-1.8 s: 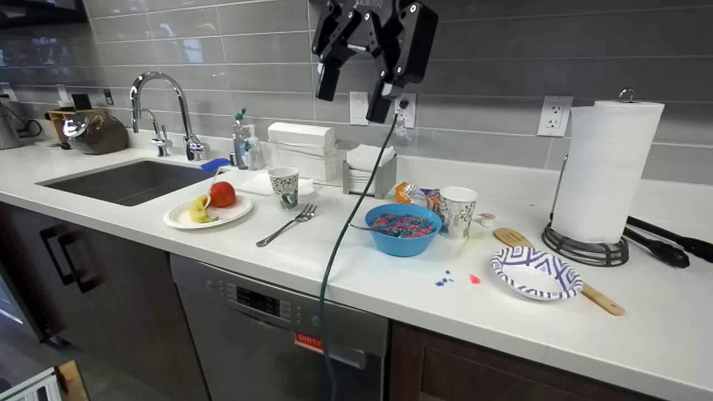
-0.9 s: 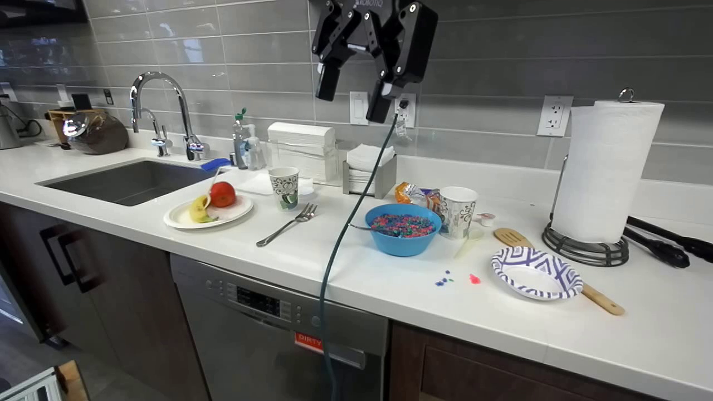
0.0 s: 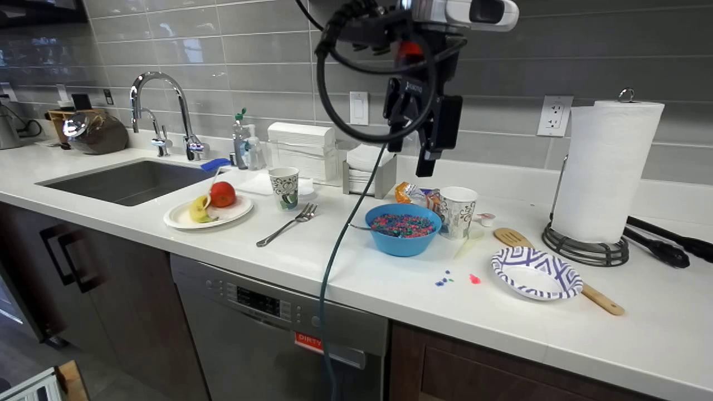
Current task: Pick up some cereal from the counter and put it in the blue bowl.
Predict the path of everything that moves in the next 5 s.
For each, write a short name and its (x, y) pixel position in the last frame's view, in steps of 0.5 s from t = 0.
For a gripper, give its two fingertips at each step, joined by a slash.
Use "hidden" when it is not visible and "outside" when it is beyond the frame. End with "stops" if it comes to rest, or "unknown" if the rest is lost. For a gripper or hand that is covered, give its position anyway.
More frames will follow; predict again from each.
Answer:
gripper: (423, 174)/(394, 152) (437, 201)/(425, 172) (439, 229)/(434, 198) (439, 259)/(435, 227) (454, 272)/(451, 241) (457, 278)/(454, 248) (457, 280)/(454, 249) (459, 287)/(457, 257) (461, 288)/(459, 271) stops

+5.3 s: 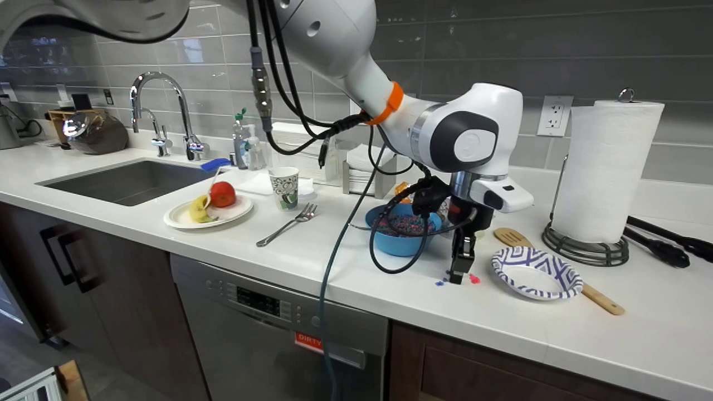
gripper: (456, 282)/(455, 276) (455, 278)/(455, 277) (471, 272)/(471, 272) (471, 266)/(471, 265) (459, 273)/(459, 268) (456, 278)/(456, 273) (455, 282)/(455, 276) (455, 282)/(454, 276) (455, 283)/(454, 277) stops

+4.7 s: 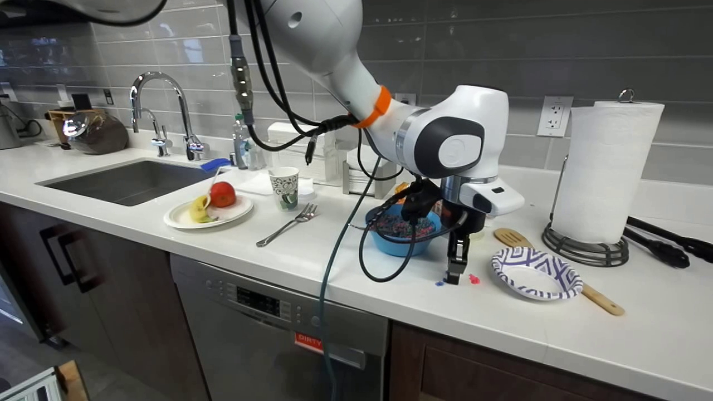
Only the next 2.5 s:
gripper: (453, 282)/(453, 280) (453, 284)/(453, 283) (472, 272)/(472, 270) (447, 227)/(446, 225) (404, 200)/(403, 197) (409, 215)/(396, 197)

